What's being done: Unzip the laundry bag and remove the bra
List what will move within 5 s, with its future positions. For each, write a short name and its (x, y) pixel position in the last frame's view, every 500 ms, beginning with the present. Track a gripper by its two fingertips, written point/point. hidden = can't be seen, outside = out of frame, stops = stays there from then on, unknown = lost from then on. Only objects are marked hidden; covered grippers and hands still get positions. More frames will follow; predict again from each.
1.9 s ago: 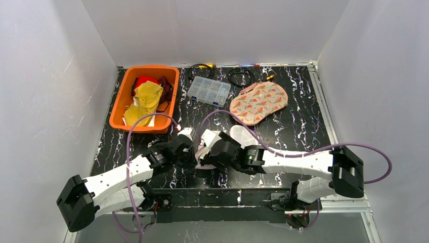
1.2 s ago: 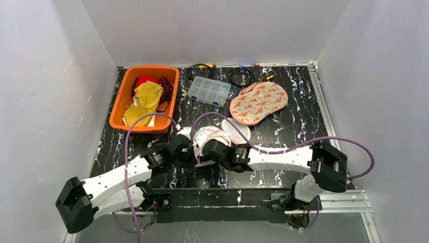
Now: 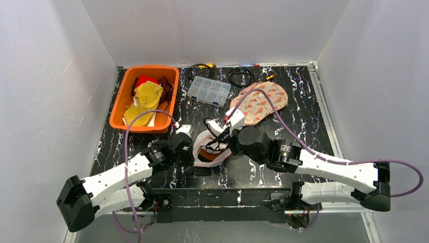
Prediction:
white bra with black straps: (217, 135) (215, 135) (209, 147) (208, 147) (208, 148) (208, 149) (208, 150) (212, 138) (222, 118) (228, 111) (229, 110)
robot's left gripper: (193, 160)/(194, 160) (193, 159)/(194, 159) (193, 159)/(194, 159) (192, 160)/(193, 160) (190, 161)/(191, 161) (190, 161)/(191, 161) (190, 161)/(191, 161) (190, 159)/(192, 160) (186, 154)/(195, 154) (181, 138)/(198, 134) (210, 135)/(222, 128)
robot's right gripper: (224, 136)/(224, 136) (221, 136)/(221, 136) (217, 153)/(220, 149) (219, 159)/(227, 144) (227, 164)/(230, 149) (219, 166)/(220, 152) (217, 157)/(217, 156) (218, 146)/(218, 146) (224, 128)/(225, 128) (234, 123)/(234, 122) (232, 119)/(232, 118)

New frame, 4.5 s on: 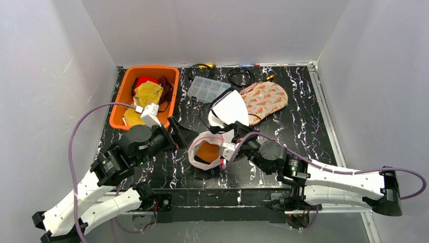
white bra with black straps: (229, 111) (229, 109) (229, 108) (228, 107) (228, 107) (227, 107) (210, 105) (165, 98) (145, 85) (149, 70) (149, 77)
robot's left gripper: (183, 136)/(199, 132) (211, 136)/(223, 128) (213, 130)/(223, 118) (217, 118)/(226, 109) (217, 114)/(224, 109) (221, 111)/(222, 111) (200, 109)/(202, 108) (153, 102)/(155, 101) (140, 90)/(141, 89) (144, 78)/(145, 76) (145, 94)/(148, 89)
robot's right gripper: (234, 123)/(234, 122) (232, 119)/(232, 118) (232, 119)/(232, 119) (232, 120)/(232, 120) (230, 121)/(231, 121) (229, 128)/(232, 117) (211, 112)/(229, 86) (237, 103)/(255, 103) (241, 125)/(254, 127) (241, 128)/(254, 128) (244, 130)/(257, 129)

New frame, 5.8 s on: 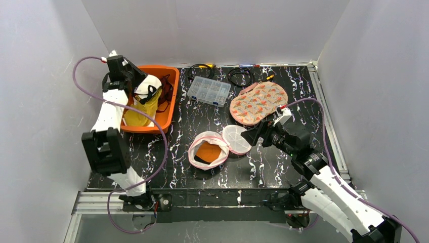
orange bra with black straps: (208, 152) (208, 152) (208, 152) (208, 152) (208, 153) (208, 154) (206, 155) (204, 158) (204, 162) (205, 162) (207, 160)
robot's left gripper: (145, 76)/(146, 74) (151, 92)/(153, 89) (159, 94)/(171, 88) (188, 152)/(201, 152) (185, 161)/(198, 159) (187, 161)/(199, 159) (194, 162)/(195, 162) (193, 168)/(194, 168) (191, 170)/(192, 170) stops
robot's right gripper: (242, 133)/(255, 131) (243, 137)/(257, 136) (224, 139)/(242, 131) (223, 154)/(239, 148) (221, 158)/(232, 156) (224, 159)/(230, 157) (215, 157)/(225, 151) (202, 160)/(210, 154) (207, 165)/(217, 156) (197, 164)/(208, 154) (197, 162)/(204, 155)

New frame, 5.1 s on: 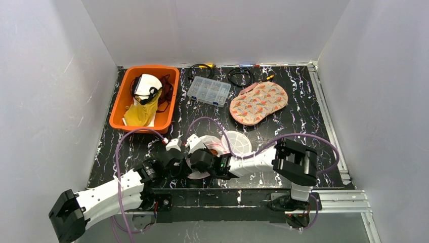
white mesh laundry bag with pink trim: (218, 154) (216, 160) (218, 163) (220, 164) stops
orange bra with black straps: (207, 159) (208, 164) (212, 171) (213, 176) (207, 177) (205, 178) (203, 177) (208, 156) (223, 130) (231, 115) (230, 117)
robot's left gripper: (190, 171)/(191, 171) (190, 171)/(190, 171) (189, 170)/(190, 170) (190, 170)/(191, 170) (190, 170)/(191, 170) (190, 170)/(191, 170) (192, 167)/(193, 167) (192, 165)/(193, 165) (181, 150)/(199, 146) (197, 124)/(212, 118) (217, 127)/(228, 116)
robot's right gripper: (198, 161)/(203, 155) (203, 156)/(203, 156) (210, 166)/(210, 165) (208, 177)/(216, 165) (209, 186)/(218, 170) (212, 182)/(215, 175) (209, 181)/(209, 181) (215, 158)/(215, 158) (232, 133)/(232, 133) (237, 126)/(237, 126) (236, 126)/(236, 126)

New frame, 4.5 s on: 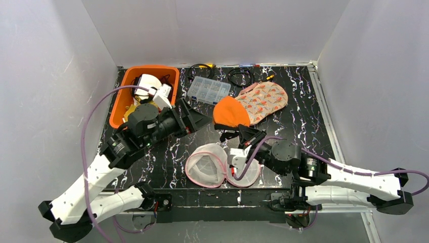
orange bra with black straps: (231, 115) (230, 117) (226, 115) (222, 114) (211, 110) (183, 100) (156, 90) (150, 97) (148, 108) (146, 113) (145, 115)
robot's left gripper: (198, 124)/(212, 118) (217, 127)/(228, 116) (220, 128)/(227, 118) (223, 122)/(223, 120) (203, 108)/(204, 107) (148, 86)/(150, 85) (144, 88)/(145, 86) (143, 99)/(144, 97) (142, 113)/(143, 110) (132, 118)/(141, 105) (140, 110)/(141, 109)
robot's right gripper: (237, 126)/(237, 126) (236, 126)/(236, 126) (234, 127)/(234, 127) (233, 132)/(233, 128) (212, 144)/(219, 114) (219, 139)/(234, 129) (229, 154)/(241, 146) (231, 159)/(243, 152) (233, 160)/(245, 152) stops

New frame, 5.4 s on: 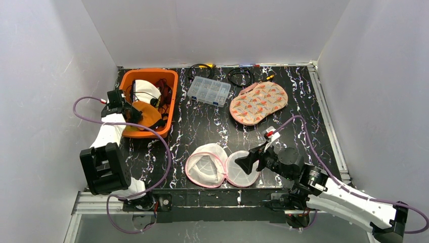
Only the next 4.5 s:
white mesh laundry bag with pink trim: (221, 166) (221, 166) (221, 166) (221, 166) (221, 165) (221, 164) (221, 156) (224, 138) (233, 137) (230, 146)
robot's left gripper: (141, 119)/(141, 118) (137, 119)/(141, 114) (166, 128)/(180, 124) (178, 163)/(192, 162) (179, 171)/(190, 169) (187, 169)/(192, 167) (192, 161)/(192, 160) (198, 143)/(199, 143) (208, 154)/(209, 154) (210, 152)/(211, 152)
robot's right gripper: (235, 159)/(248, 151) (242, 157)/(257, 150) (244, 153)/(261, 149) (247, 153)/(265, 153) (252, 160)/(267, 162) (253, 164)/(256, 165) (255, 149)/(255, 149) (256, 126)/(256, 126) (264, 124)/(264, 124) (263, 123)/(263, 123)

